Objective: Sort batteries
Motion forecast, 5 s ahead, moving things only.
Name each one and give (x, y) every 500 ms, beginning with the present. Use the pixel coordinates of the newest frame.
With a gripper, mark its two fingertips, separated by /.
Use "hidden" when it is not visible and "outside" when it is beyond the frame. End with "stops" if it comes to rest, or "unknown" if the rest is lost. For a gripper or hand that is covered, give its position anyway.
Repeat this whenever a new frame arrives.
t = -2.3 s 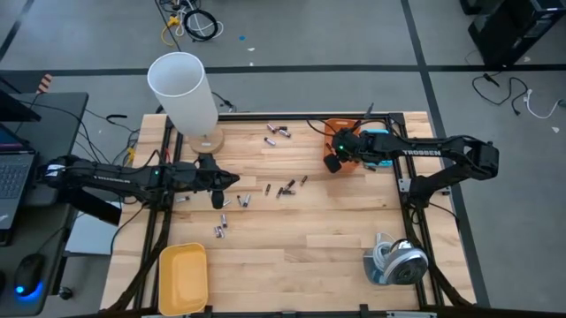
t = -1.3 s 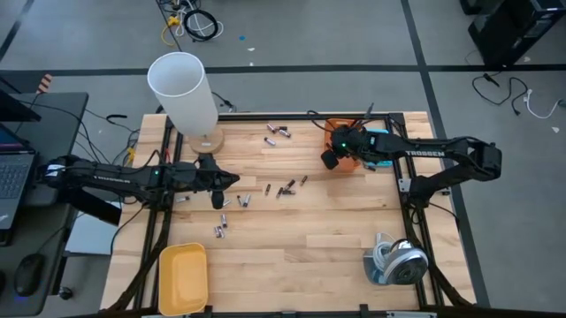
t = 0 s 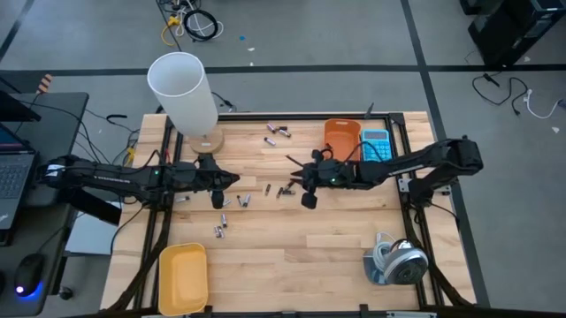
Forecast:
robot's right gripper: (290, 180)/(291, 176) (289, 192)/(289, 187) (289, 194)/(291, 187) (292, 195)/(293, 187) (292, 196)/(294, 189) (292, 197)/(293, 190) (289, 197)/(289, 189) (292, 197)/(293, 189) (292, 197)/(293, 189) (289, 199)/(290, 191) (289, 198)/(290, 196)

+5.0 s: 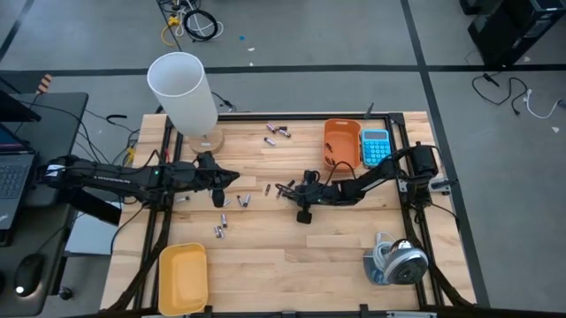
robot's right gripper: (289, 198)/(290, 196) (289, 197)/(289, 195) (303, 169)/(304, 168) (337, 144)/(339, 143) (339, 145)/(341, 144) (343, 145)/(345, 145) stops

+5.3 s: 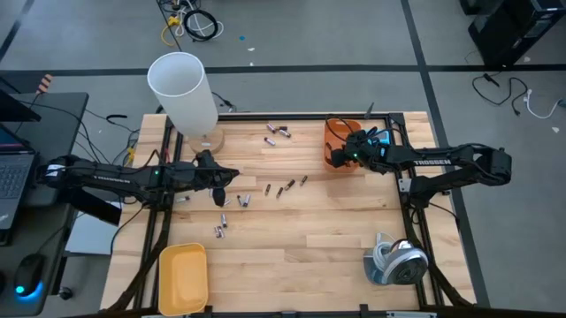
black battery: (348, 163) (348, 163) (348, 163) (348, 163) (348, 163) (348, 163) (348, 163) (346, 163) (335, 162) (329, 162) (329, 162)
orange tray: (342, 145) (342, 145) (342, 145) (342, 145) (342, 145) (342, 145) (342, 145) (341, 145) (333, 146) stops
black battery: (329, 161) (329, 161) (329, 161) (329, 161) (329, 161) (329, 161) (329, 161) (328, 161) (320, 160) stops
black battery: hidden (346, 163) (346, 163) (346, 163) (346, 163) (346, 163) (346, 163) (343, 163) (330, 162) (324, 162) (324, 162)
robot's right gripper: (342, 146)/(346, 144) (338, 141)/(342, 139) (352, 139)/(352, 138) (366, 152)/(366, 152) (370, 163)/(370, 163) (376, 154)/(376, 154) (367, 149)/(367, 149) (358, 150)/(358, 150) (353, 148)/(354, 148) (357, 136)/(357, 136) (356, 137)/(356, 137)

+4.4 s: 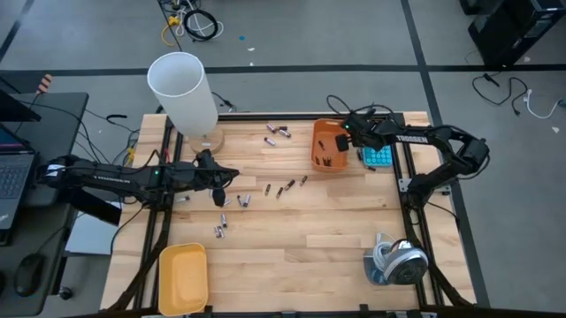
black battery: (317, 160) (317, 160) (316, 160) (316, 160) (317, 161) (315, 161) (314, 160) (321, 160) (329, 161) stops
robot's right gripper: (356, 138)/(356, 138) (355, 135)/(355, 135) (357, 142)/(357, 142) (358, 138)/(358, 138) (352, 134)/(352, 134) (346, 135)/(346, 135) (345, 136)/(347, 136) (343, 136)/(348, 135) (342, 133)/(347, 132) (350, 134)/(355, 133) (349, 137)/(354, 136)

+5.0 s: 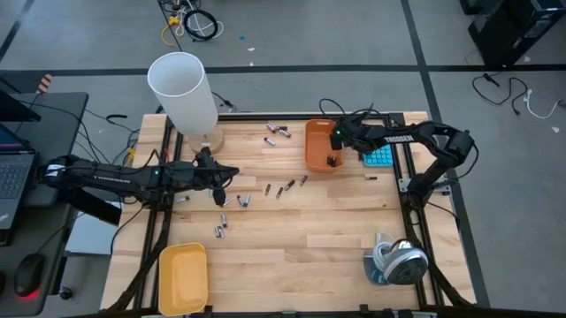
robot's right gripper: (349, 137)/(354, 136) (347, 137)/(353, 136) (348, 138)/(353, 137) (347, 139)/(353, 138) (348, 138)/(354, 137) (347, 139)/(352, 138) (345, 140)/(350, 139) (347, 140)/(349, 140) (349, 136)/(350, 136) (347, 125)/(348, 124) (331, 130)/(332, 129)

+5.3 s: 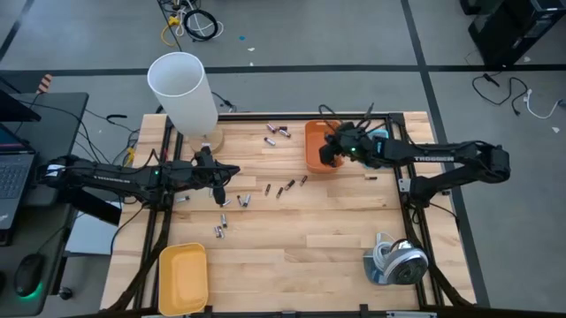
orange tray: (324, 147) (324, 147) (324, 147) (324, 147) (324, 147) (324, 147) (323, 147) (322, 147) (319, 148) (313, 147) (310, 143)
black battery: hidden hidden hidden (331, 137) (331, 137) (331, 137) (330, 138) (330, 142) (326, 145) (321, 148) (320, 146)
robot's right gripper: (326, 139)/(327, 138) (318, 148)/(321, 147) (317, 147)/(322, 144) (332, 150)/(337, 148) (359, 168)/(364, 166) (358, 164)/(364, 162) (354, 159)/(359, 157) (357, 161)/(357, 161) (356, 161)/(356, 161) (352, 159)/(352, 159) (345, 151)/(345, 151)

